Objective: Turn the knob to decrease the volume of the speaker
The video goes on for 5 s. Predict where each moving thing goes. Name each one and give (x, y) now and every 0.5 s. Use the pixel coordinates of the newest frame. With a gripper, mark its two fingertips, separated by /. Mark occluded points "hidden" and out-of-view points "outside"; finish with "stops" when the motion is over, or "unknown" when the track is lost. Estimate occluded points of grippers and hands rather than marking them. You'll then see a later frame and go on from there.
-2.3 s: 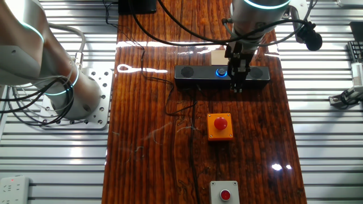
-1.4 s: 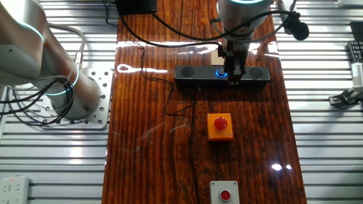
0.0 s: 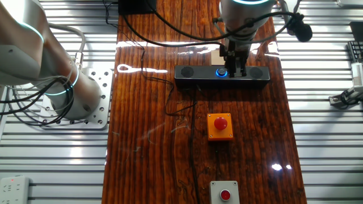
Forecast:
gripper: (232, 75)/(232, 75) (232, 75)/(232, 75) (231, 75)/(231, 75) (225, 65)/(225, 65) (223, 59)/(223, 59) (223, 59)/(223, 59) (223, 61)/(223, 61) (222, 64)/(222, 64) (223, 66)/(223, 66) stops

